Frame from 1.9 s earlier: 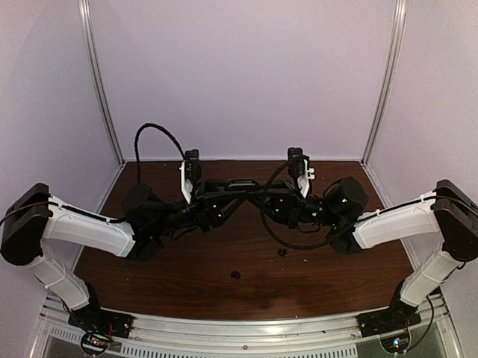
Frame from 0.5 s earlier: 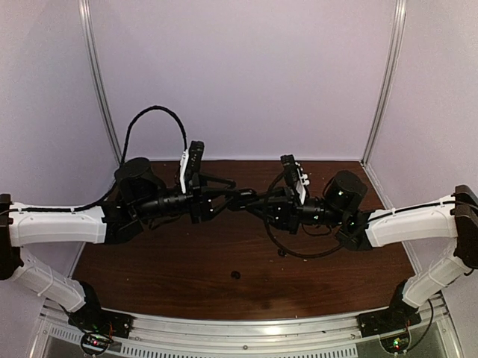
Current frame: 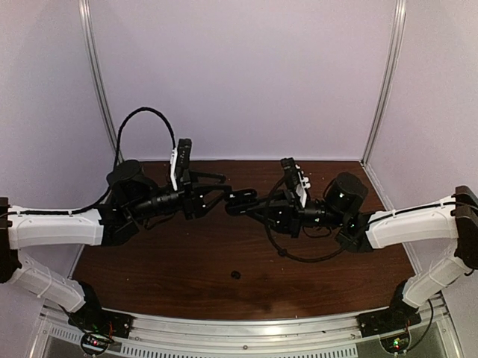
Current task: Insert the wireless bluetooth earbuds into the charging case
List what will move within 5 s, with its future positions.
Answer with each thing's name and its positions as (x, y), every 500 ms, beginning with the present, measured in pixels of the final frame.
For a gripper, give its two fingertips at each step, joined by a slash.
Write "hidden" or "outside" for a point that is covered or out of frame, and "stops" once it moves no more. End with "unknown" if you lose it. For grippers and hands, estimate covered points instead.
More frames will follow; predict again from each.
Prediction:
black charging case: (241, 202) (249, 187) (247, 187) (245, 184) (245, 183) (245, 182) (237, 189) (223, 202) (207, 209) (201, 208) (200, 209)
robot's left gripper: (224, 177)/(230, 187) (221, 185)/(224, 197) (237, 190)/(238, 203) (242, 190)/(243, 200) (244, 187)/(244, 196) (244, 187)/(244, 193) (243, 188)/(243, 194) (220, 201)/(221, 207) (204, 212)/(206, 217) (198, 210)/(200, 215) (198, 212)/(200, 216)
robot's right gripper: (248, 210)/(248, 205) (257, 196)/(255, 191) (253, 197)/(251, 192) (252, 195)/(250, 190) (251, 194)/(250, 189) (250, 193)/(249, 188) (255, 196)/(253, 184) (276, 198)/(281, 185) (264, 242)/(271, 228) (240, 253)/(246, 246) (237, 261)/(242, 255)

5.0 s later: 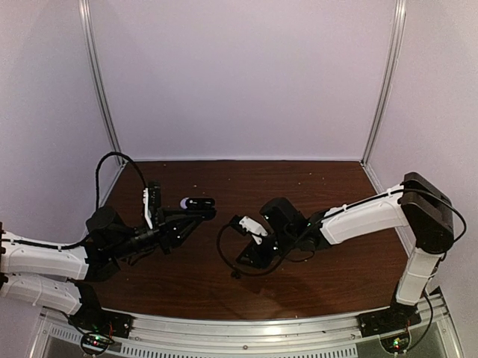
black charging case: (200, 209) (202, 207) (204, 210) (204, 210) (204, 210) (202, 208) (203, 211) (214, 225) (218, 230) (222, 230) (223, 228)
black earbud: (235, 275) (235, 275) (235, 275) (235, 275) (235, 275) (235, 276) (245, 247) (257, 218) (243, 229) (235, 235) (233, 231)
robot's left gripper: (198, 212)/(200, 216) (200, 210)/(202, 215) (201, 212)/(204, 217) (201, 212)/(204, 217) (201, 212)/(204, 217) (200, 211)/(203, 215) (200, 213)/(203, 218) (210, 227)/(211, 235) (216, 231)/(215, 240) (220, 233)/(219, 242) (221, 230)/(220, 239)
robot's right gripper: (238, 262)/(242, 256) (240, 268)/(244, 262) (239, 270)/(243, 265) (236, 274)/(240, 268) (234, 277)/(238, 272) (234, 275)/(234, 275) (250, 243)/(250, 242) (262, 217)/(262, 216) (243, 229)/(243, 228) (238, 230)/(238, 230) (239, 223)/(239, 223)

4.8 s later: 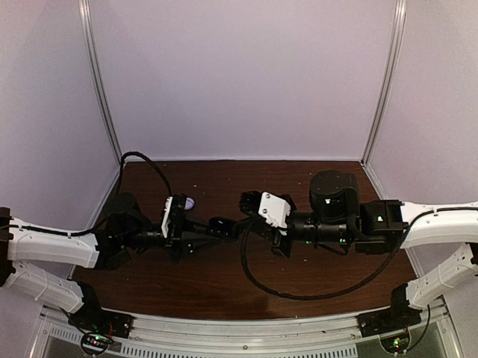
robot's right gripper: (239, 225)/(239, 225) (238, 224)/(238, 224) (234, 220)/(234, 220) (232, 226)/(232, 226) (230, 226)/(230, 226) (229, 228)/(231, 223) (240, 222)/(244, 208) (238, 229)/(238, 223) (233, 232)/(234, 226) (232, 231)/(233, 225) (231, 233)/(231, 232)

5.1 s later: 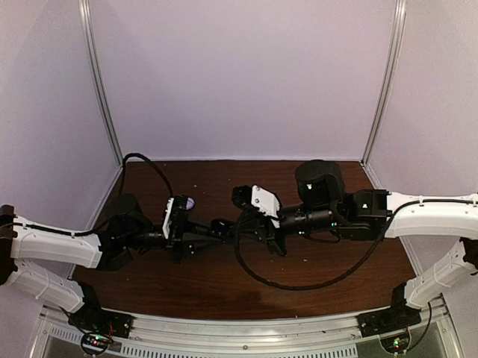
black earbud: hidden (282, 252) (282, 252) (282, 252) (282, 252) (282, 252) (282, 252) (284, 251) (280, 220) (258, 193) (222, 226)
robot's right gripper: (230, 233)/(230, 233) (230, 237)/(231, 233) (241, 218)/(244, 199) (270, 222)/(276, 212) (274, 261)/(279, 253) (275, 257)/(281, 249) (278, 252)/(283, 246) (283, 247)/(284, 246) (279, 217)/(279, 216) (259, 189)/(259, 189) (220, 226)/(220, 225)

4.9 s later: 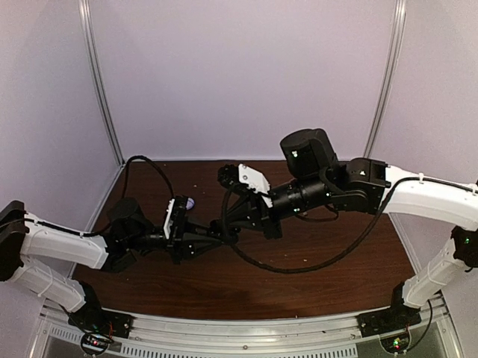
black earbud: (223, 226) (219, 229) (216, 233) (215, 235) (215, 235) (216, 237) (216, 237) (216, 237) (214, 239) (211, 239) (208, 237)
robot's right gripper: (223, 222)/(223, 221) (216, 232)/(216, 231) (214, 235)/(214, 234) (214, 236)/(214, 233) (215, 238)/(215, 229) (217, 230)/(218, 220) (218, 230)/(219, 224) (219, 234)/(219, 230) (217, 232)/(217, 232) (215, 233)/(215, 233) (210, 232)/(210, 232)

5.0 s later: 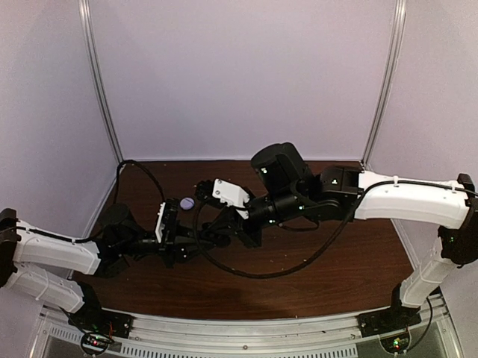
black charging case: (215, 234) (215, 233) (215, 234) (215, 231) (217, 228) (216, 228) (215, 228) (214, 221) (207, 206) (189, 211) (186, 221)
robot's left gripper: (213, 235)/(213, 243) (212, 231)/(212, 239) (213, 236)/(213, 244) (214, 232)/(213, 241) (214, 228)/(214, 237) (214, 229)/(214, 238) (214, 226)/(214, 234) (215, 221)/(215, 229) (206, 206)/(208, 210) (184, 212)/(188, 211) (186, 223)/(189, 221)
robot's right gripper: (210, 232)/(210, 232) (209, 229)/(209, 229) (211, 231)/(211, 230) (211, 229)/(213, 225) (215, 226)/(218, 213) (228, 216)/(233, 192) (224, 237)/(222, 219) (227, 253)/(224, 234) (242, 228)/(253, 191) (259, 201)/(281, 170) (260, 199)/(283, 170)

